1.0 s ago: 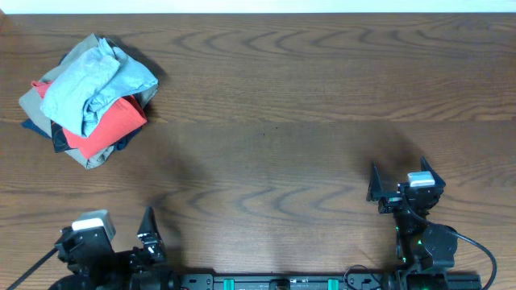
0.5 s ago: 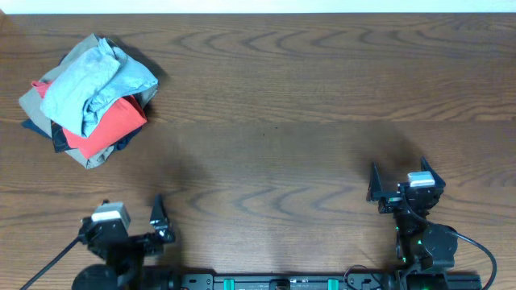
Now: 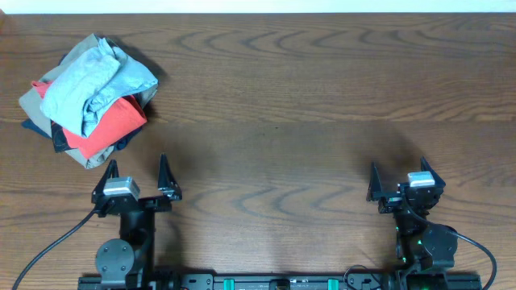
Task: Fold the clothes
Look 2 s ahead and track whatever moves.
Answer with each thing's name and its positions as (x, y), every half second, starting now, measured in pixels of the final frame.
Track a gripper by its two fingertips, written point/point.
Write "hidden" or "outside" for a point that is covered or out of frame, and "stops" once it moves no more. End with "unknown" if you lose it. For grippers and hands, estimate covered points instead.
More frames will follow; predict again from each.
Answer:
robot's left gripper: (116, 161)/(163, 157) (125, 159)/(170, 155) (137, 165)/(178, 163) stops

